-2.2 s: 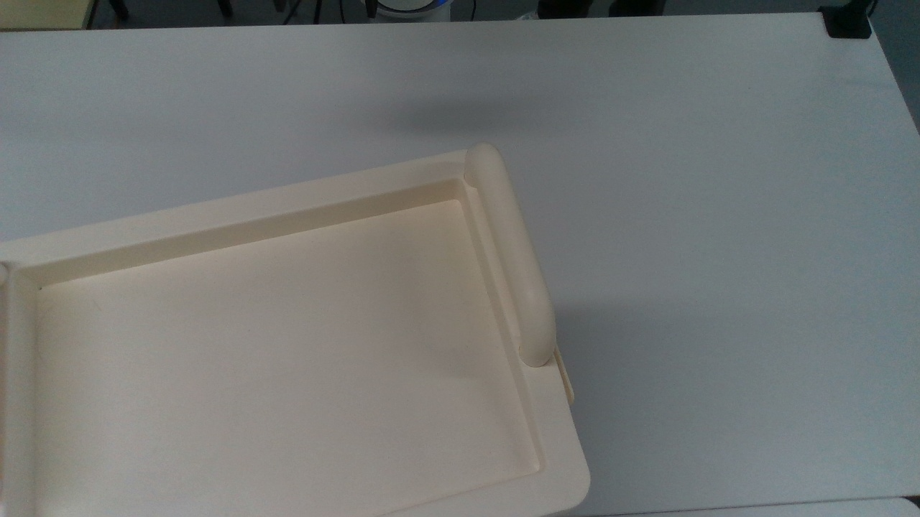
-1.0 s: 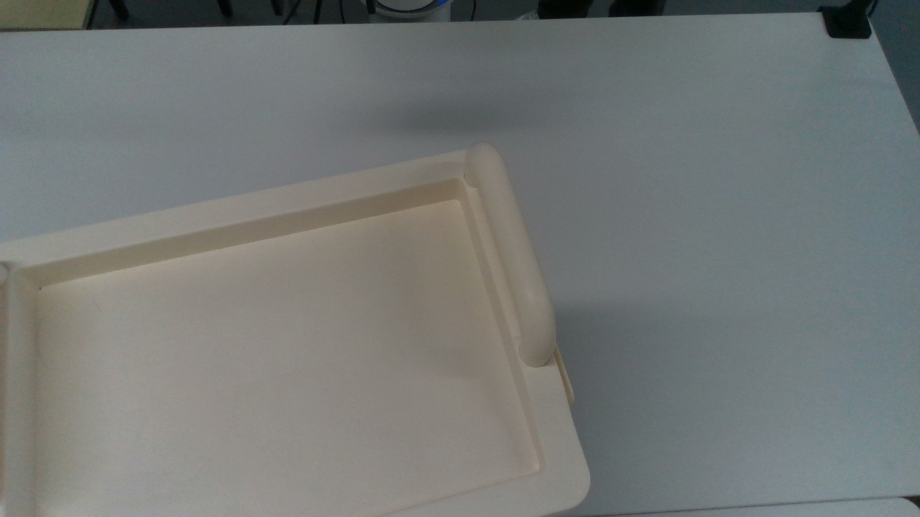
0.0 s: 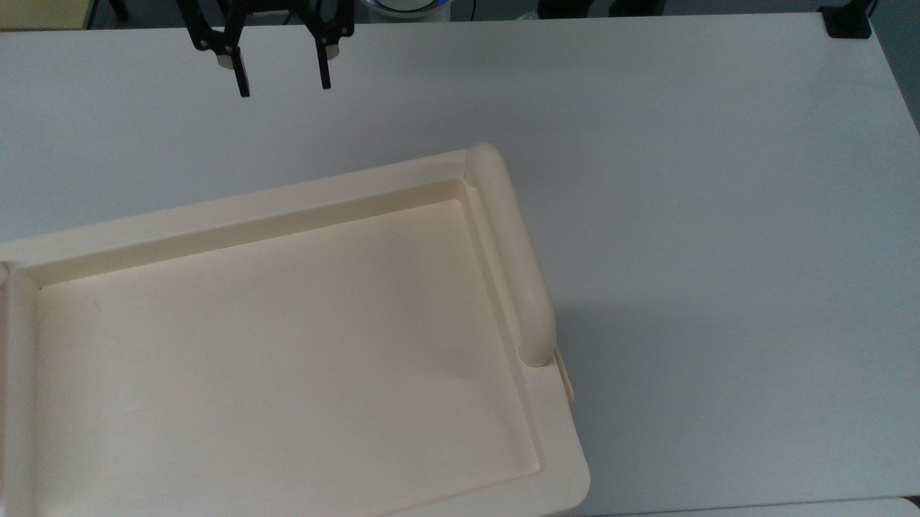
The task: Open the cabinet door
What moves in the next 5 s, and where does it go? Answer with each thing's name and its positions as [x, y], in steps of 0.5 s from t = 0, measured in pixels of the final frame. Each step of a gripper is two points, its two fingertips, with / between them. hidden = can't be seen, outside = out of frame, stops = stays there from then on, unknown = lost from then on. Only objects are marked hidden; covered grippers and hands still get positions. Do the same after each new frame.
gripper: [251, 94]/[324, 85] [297, 147]/[347, 138] [339, 177]/[390, 167] [364, 206]/[415, 196] [385, 210]/[434, 199] [408, 221]/[425, 217] [408, 220]/[424, 216] [407, 216]/[422, 213] [403, 206]/[418, 203] [398, 197]/[412, 193] [383, 173]/[399, 169]

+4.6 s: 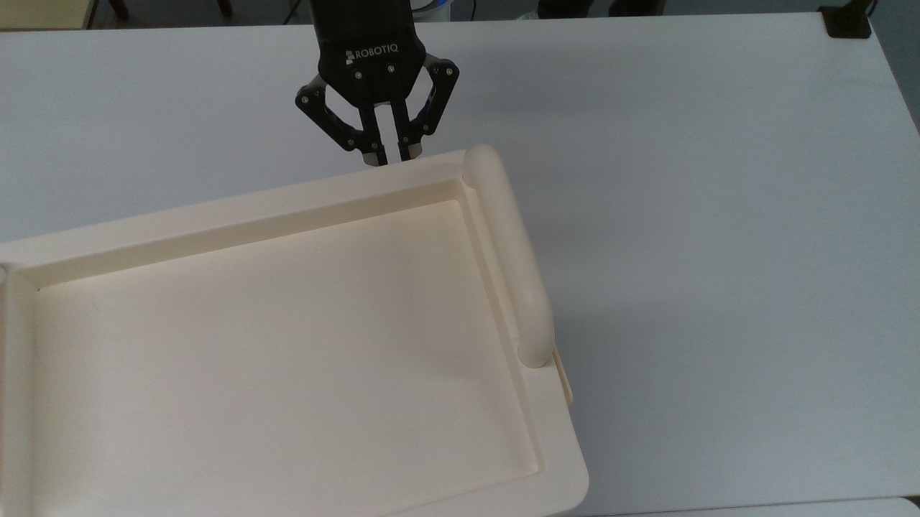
cream cabinet door: hidden [256, 230] [222, 205] [189, 185] [168, 177] [159, 175] [156, 174] [137, 172] [120, 171] stops
gripper: [395, 192]/[410, 188] [372, 165]/[389, 162] [228, 110]/[311, 99] [120, 37]/[212, 32] outside [121, 39]/[211, 39] [98, 40]/[188, 43] [62, 27]/[153, 32] outside outside [273, 6]/[359, 7]

